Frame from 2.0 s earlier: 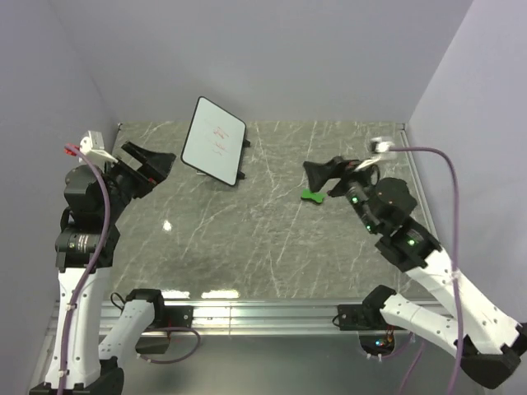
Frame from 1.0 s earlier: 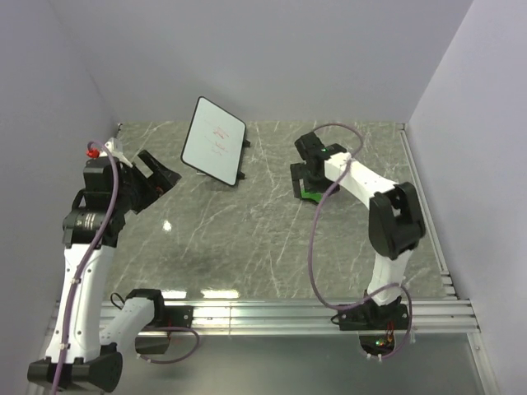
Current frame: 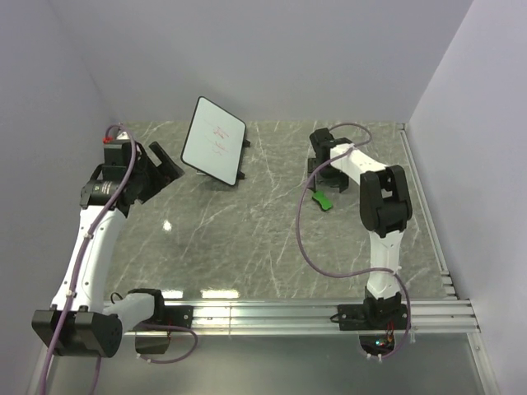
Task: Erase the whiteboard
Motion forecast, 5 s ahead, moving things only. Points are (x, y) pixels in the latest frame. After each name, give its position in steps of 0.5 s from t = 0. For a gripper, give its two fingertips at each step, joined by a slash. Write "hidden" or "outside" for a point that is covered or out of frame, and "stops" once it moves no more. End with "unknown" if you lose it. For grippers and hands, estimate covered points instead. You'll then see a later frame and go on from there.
green bone-shaped eraser: (322, 201) (322, 201) (323, 201) (325, 202) (325, 202) (307, 208) (254, 230) (240, 238) (239, 239) (238, 239) (233, 242)
robot's left gripper: (160, 188)/(182, 171) (157, 187)/(181, 169) (155, 192)/(178, 175) (151, 196)/(175, 177) (144, 191)/(170, 172) (154, 160)/(180, 146) (166, 138)/(190, 128) (159, 150)/(183, 138) (161, 185)/(183, 170) (165, 192)/(189, 178) (168, 197)/(193, 185)
robot's right gripper: (317, 191)/(340, 191) (308, 183)/(331, 186) (314, 196)/(334, 198) (317, 198)/(330, 199) (324, 198)/(326, 198) (315, 196)/(317, 196) (285, 155)/(285, 155) (244, 205)/(263, 202) (232, 232)/(249, 221) (239, 244)/(254, 230) (234, 248)/(246, 235)

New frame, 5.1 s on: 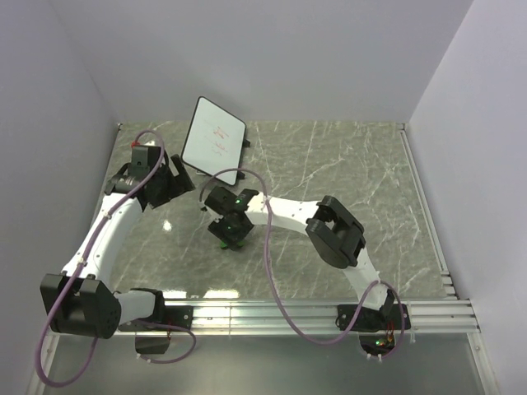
black-framed whiteboard: (214, 141) (214, 141) (214, 141) (214, 141) (215, 140) (217, 141) (217, 156) (208, 164) (212, 171) stops
green bone-shaped eraser: (231, 243) (233, 238) (242, 206) (236, 155) (232, 160) (238, 158) (241, 164) (237, 161) (218, 170) (219, 180) (228, 187)
robot's left gripper: (169, 199)/(193, 186) (165, 200)/(190, 187) (163, 171)/(190, 158) (165, 140)/(188, 127) (194, 136)/(200, 133) (204, 134)/(204, 133) (204, 151)/(205, 150) (195, 153)/(195, 152) (199, 167)/(199, 166) stops
robot's right gripper: (232, 249)/(241, 237) (236, 243)/(236, 243) (248, 203)/(249, 203) (239, 169)/(240, 169) (233, 165)/(235, 165) (242, 162)/(245, 163) (247, 167)/(249, 168) (242, 169)/(244, 169) (213, 181)/(215, 181) (226, 186)/(228, 186) (226, 191)/(229, 191)

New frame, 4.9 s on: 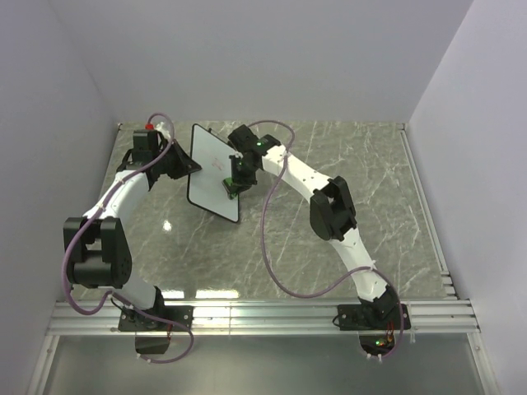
black-framed whiteboard: (214, 174) (217, 173) (231, 191) (232, 191) (232, 191) (235, 191) (239, 191) (240, 193) (232, 184) (221, 157) (226, 146)
green bone-shaped eraser: (230, 188) (218, 183) (234, 160) (240, 171) (244, 181) (228, 173) (217, 167) (247, 177) (299, 201) (310, 215) (310, 216)
wire easel stand with black feet: (223, 154) (223, 154) (231, 159) (231, 159) (231, 159) (233, 159) (237, 159) (239, 159) (235, 160) (230, 161) (230, 161)
robot's left gripper: (200, 168)/(201, 168) (205, 168)/(206, 168) (218, 189)/(218, 189) (218, 195)/(219, 194) (219, 191)/(219, 191) (220, 191)/(220, 191) (223, 193)/(224, 192) (232, 193)/(232, 193) (218, 187)/(219, 186) (212, 156)/(213, 155) (217, 140)/(218, 140)
robot's right gripper: (231, 193)/(233, 193) (220, 188)/(222, 189) (234, 166)/(236, 167) (247, 187)/(250, 187) (244, 187)/(246, 187) (233, 184)/(235, 184) (214, 175)/(217, 175) (245, 178)/(248, 179) (297, 210)/(321, 216) (304, 203)/(330, 208) (311, 209)/(339, 213)

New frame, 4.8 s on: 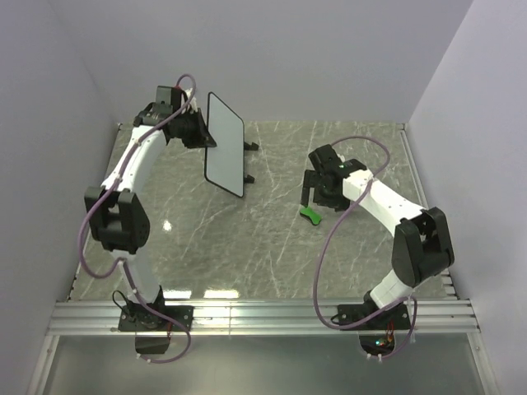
black-framed whiteboard: (225, 146) (229, 146) (229, 151) (217, 142) (210, 141) (213, 145) (220, 149) (224, 151) stops
wire easel stand with black feet: (230, 161) (230, 161) (230, 164) (221, 165) (217, 165) (219, 167) (223, 168) (225, 169) (225, 168) (227, 166) (229, 164)
robot's left gripper: (215, 144)/(215, 144) (217, 140)/(219, 140) (218, 140)/(218, 140) (205, 137)/(205, 137) (195, 132)/(195, 132) (203, 133)/(204, 133) (207, 139)/(207, 139) (211, 141)/(211, 141) (209, 147)/(211, 146) (211, 147)/(215, 146) (199, 156)/(221, 154)
robot's right gripper: (308, 205)/(335, 209) (314, 212)/(341, 215) (311, 213)/(338, 216) (312, 213)/(339, 215) (314, 212)/(341, 215) (315, 212)/(341, 215) (315, 211)/(342, 215) (316, 214)/(343, 218) stops

